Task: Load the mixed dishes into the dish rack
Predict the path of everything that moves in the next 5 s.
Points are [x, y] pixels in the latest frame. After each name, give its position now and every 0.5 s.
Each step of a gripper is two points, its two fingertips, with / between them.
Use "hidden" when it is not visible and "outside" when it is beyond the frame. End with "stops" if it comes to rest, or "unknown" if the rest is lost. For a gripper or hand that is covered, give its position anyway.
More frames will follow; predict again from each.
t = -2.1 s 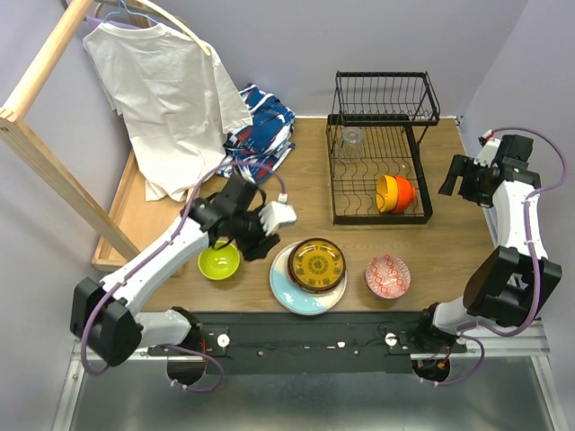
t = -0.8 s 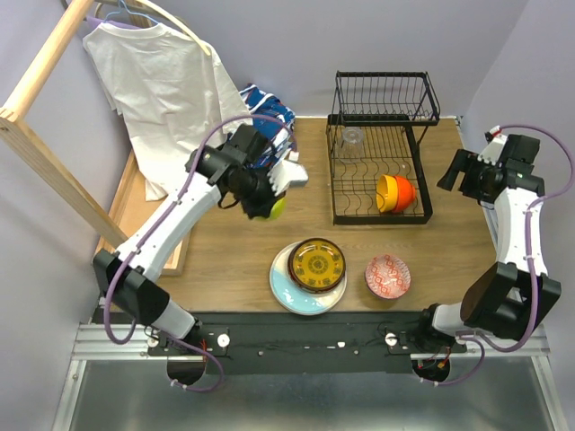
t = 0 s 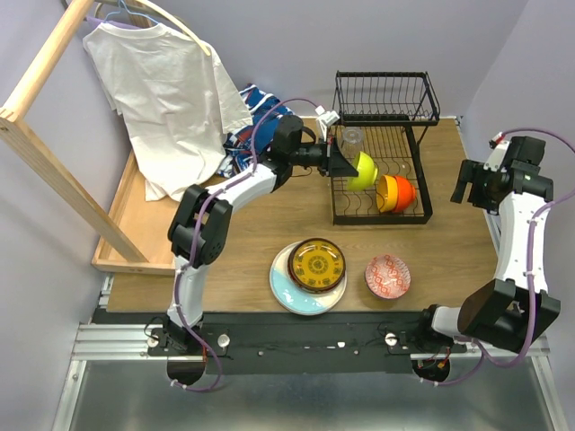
lime green bowl: [362, 171] [369, 180] [375, 191] [380, 192] [383, 192] [377, 194] stops
robot's left gripper: [358, 172]/[358, 172] [363, 178]/[363, 178] [368, 189]/[368, 189] [376, 192]/[376, 192] [378, 191]/[378, 191] [375, 192]/[375, 192] [364, 192]/[367, 194] [349, 196]/[353, 203] [360, 254]/[351, 272] [380, 269]/[371, 282] [369, 279]/[362, 290]
robot's right gripper: [454, 199]/[485, 206] [464, 201]/[498, 207] [466, 208]/[501, 213] [465, 213]/[499, 218] [464, 215]/[499, 220] [463, 216]/[497, 221] [460, 217]/[493, 222] [453, 214]/[485, 220] [453, 207]/[485, 214] [445, 207]/[471, 215] [442, 212]/[469, 221]

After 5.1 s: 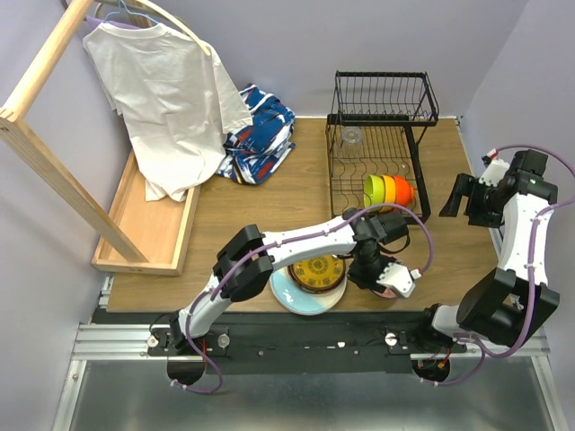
blue zigzag bowl with red patterned interior: [387, 276] [388, 276] [389, 276] [392, 271] [389, 258] [375, 208] [358, 159] [362, 165] [364, 169] [365, 170] [355, 170]
robot's left gripper: [369, 281]/[363, 290] [375, 286]/[371, 292] [377, 293]/[376, 295] [385, 293]/[385, 293] [381, 277]/[381, 277] [373, 214]/[373, 214] [358, 158]/[358, 158] [354, 162]/[354, 162] [350, 160]/[350, 160] [363, 164]/[363, 164] [350, 162]/[350, 162]
robot's right gripper: [442, 214]/[468, 222] [442, 214]/[469, 222] [441, 214]/[468, 222] [441, 214]/[468, 222] [443, 209]/[470, 218] [444, 210]/[471, 218] [455, 205]/[484, 211] [457, 212]/[487, 218] [457, 217]/[486, 223] [456, 221]/[486, 227] [455, 223]/[485, 230]

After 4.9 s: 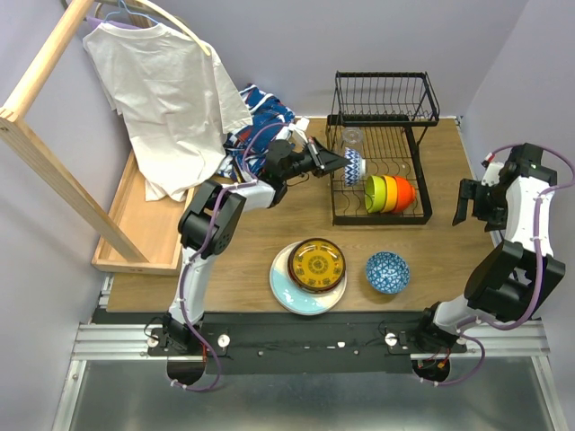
blue zigzag bowl with red patterned interior: [354, 167] [358, 182] [363, 184] [367, 195] [366, 195] [366, 195] [366, 195] [366, 195] [366, 195] [366, 195] hidden
red-and-white bowl with blue patterned interior: [387, 272] [387, 272] [387, 272] [387, 272] [387, 272] [387, 272] [387, 272] [387, 272] [387, 271] [387, 269] [383, 213]
robot's left gripper: [349, 160]/[349, 160] [355, 175]/[355, 175] [360, 175]/[360, 175] [363, 185]/[363, 185] [359, 188]/[364, 180] [333, 174]/[342, 175] [379, 251]/[374, 270] [390, 282]/[382, 297] [387, 284]/[381, 295] [378, 291]/[378, 292] [380, 238]/[380, 238]
robot's right gripper: [455, 223]/[484, 230] [454, 226]/[484, 232] [454, 229]/[484, 236] [454, 230]/[484, 236] [453, 230]/[483, 236] [453, 220]/[483, 226] [474, 203]/[495, 225] [476, 190]/[497, 210] stops

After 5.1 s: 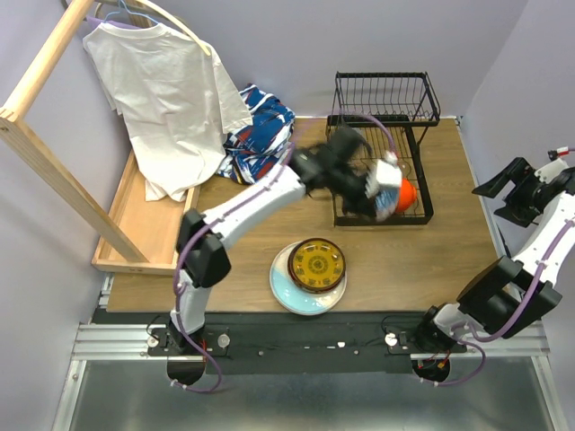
red-and-white bowl with blue patterned interior: [383, 201] [344, 168] [352, 167] [355, 181] [357, 188] [358, 191] stops
robot's left gripper: [376, 216]/[376, 216] [351, 173]/[351, 173] [353, 163]/[353, 163] [353, 173]/[353, 173] [357, 174]/[357, 174] [358, 179]/[358, 179] [353, 185]/[358, 178] [332, 178]/[341, 175] [293, 222]/[301, 234] [285, 240]/[292, 254] [298, 239]/[305, 253]
robot's right gripper: [475, 191]/[495, 211] [463, 179]/[490, 191] [467, 178]/[494, 190] [469, 181]/[497, 193] [469, 189]/[498, 201] [469, 191]/[498, 203] [465, 192]/[493, 205] [451, 193]/[478, 203] [391, 200]/[416, 195] [371, 202]/[394, 192] [373, 201]/[396, 192]

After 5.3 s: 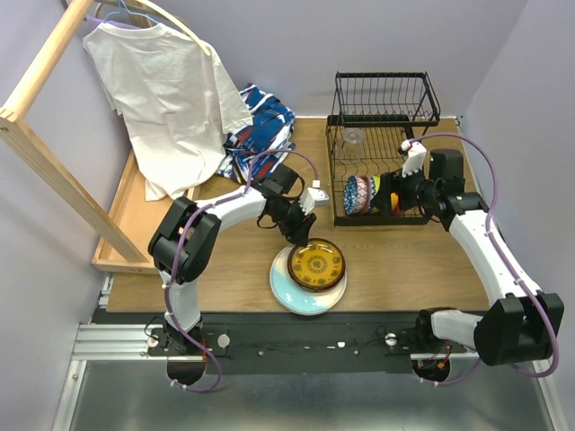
yellow patterned plate with brown rim: [317, 264] [311, 261] [305, 261] [302, 261] [301, 258] [299, 252] [300, 249] [303, 242] [305, 235] [304, 235] [300, 234]
red floral plate: [315, 267] [312, 265] [306, 265] [303, 266] [300, 264] [296, 260] stops
robot's left gripper: [303, 238]/[307, 245] [307, 242]/[307, 242] [303, 236]/[303, 236] [299, 236]/[299, 236] [296, 233]/[296, 233] [292, 229]/[292, 229] [290, 228]/[290, 228] [288, 218]/[292, 224] [284, 198]/[290, 204] [290, 210]/[294, 218] [291, 220]/[291, 220]
robot's right gripper: [371, 201]/[394, 192] [356, 203]/[376, 191] [325, 225]/[335, 205] [315, 240]/[321, 218] [314, 243]/[320, 221] [313, 246]/[320, 224] [311, 236]/[315, 227] [313, 225]/[313, 225] [317, 217]/[317, 217] [314, 209]/[314, 209] [305, 220]/[312, 206]

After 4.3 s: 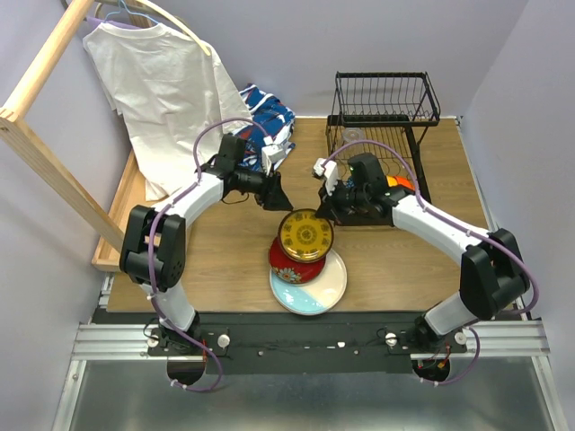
yellow patterned plate with brown rim: [305, 235] [301, 235] [301, 231] [342, 155] [396, 64] [417, 62] [424, 72] [428, 81] [427, 81] hidden hidden
robot's left gripper: [289, 200]/[293, 208] [290, 217]/[290, 217] [291, 218]/[291, 218] [278, 174]/[288, 186] [287, 181]/[297, 193] [289, 191]/[297, 202] [289, 193]/[298, 203] [290, 195]/[298, 205] [290, 196]/[299, 206] stops
robot's right gripper: [316, 214]/[316, 214] [311, 209]/[311, 208] [305, 216]/[306, 213] [338, 161]/[338, 161] [427, 43]/[427, 43] [450, 58]/[450, 58] [449, 63]/[449, 63] [449, 68]/[449, 68] [447, 67]/[447, 67] [437, 80]/[437, 80] [420, 85]/[448, 79]

